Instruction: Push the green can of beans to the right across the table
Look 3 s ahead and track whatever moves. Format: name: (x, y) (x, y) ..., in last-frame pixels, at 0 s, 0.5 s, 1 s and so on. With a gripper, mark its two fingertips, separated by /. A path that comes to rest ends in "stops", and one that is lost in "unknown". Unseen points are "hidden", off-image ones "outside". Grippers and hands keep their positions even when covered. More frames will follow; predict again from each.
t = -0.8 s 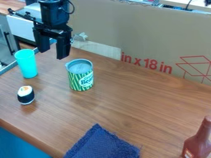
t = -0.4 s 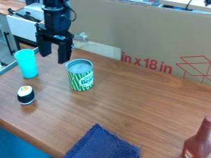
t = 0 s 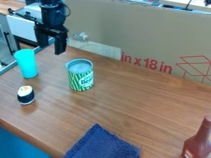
green can of beans: (80, 75) (80, 75) (82, 76) (95, 82) (111, 89) (115, 90) (116, 91)
black robot gripper: (44, 46)/(59, 53) (45, 49)/(59, 56) (50, 58)/(62, 65) (64, 71)/(76, 78) (81, 79)/(93, 86) (86, 80)/(99, 87) (63, 61)/(78, 69)

